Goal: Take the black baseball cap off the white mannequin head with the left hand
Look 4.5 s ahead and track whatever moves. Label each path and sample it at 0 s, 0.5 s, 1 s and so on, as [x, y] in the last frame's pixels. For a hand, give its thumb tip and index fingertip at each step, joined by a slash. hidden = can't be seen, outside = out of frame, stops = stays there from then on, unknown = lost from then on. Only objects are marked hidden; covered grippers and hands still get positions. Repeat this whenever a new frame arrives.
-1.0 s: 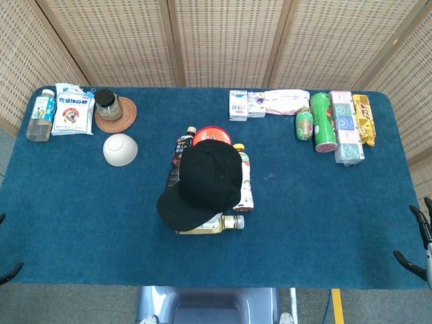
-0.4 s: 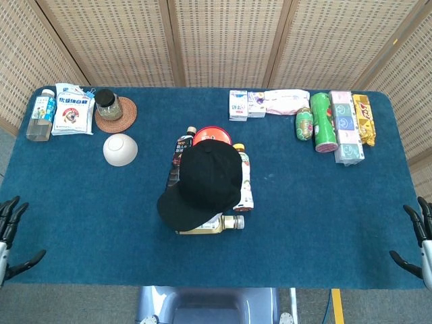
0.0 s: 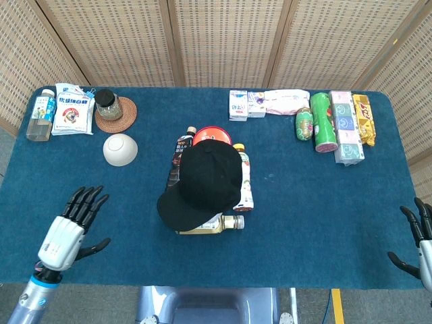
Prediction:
black baseball cap: [202, 184] [202, 184] [202, 184] [205, 182] [205, 184] [186, 163] [172, 148] [128, 117] [122, 133] [132, 149]
left robot hand: [109, 240]/[108, 196] [160, 232]/[161, 190] [169, 228]/[173, 181] [173, 221]/[180, 171] [167, 219]/[170, 192] [159, 210]/[159, 198] [153, 204]/[152, 192] [115, 182]/[113, 167] [111, 181]/[110, 168] [118, 185]/[120, 172]
right robot hand: [388, 253]/[401, 207] [393, 253]/[407, 207] [391, 254]/[404, 208] [391, 254]/[403, 209] [389, 257]/[399, 211] [388, 257]/[398, 212] [388, 257]/[398, 212] [387, 258]/[398, 213] [385, 259]/[393, 214] [384, 260]/[392, 214]

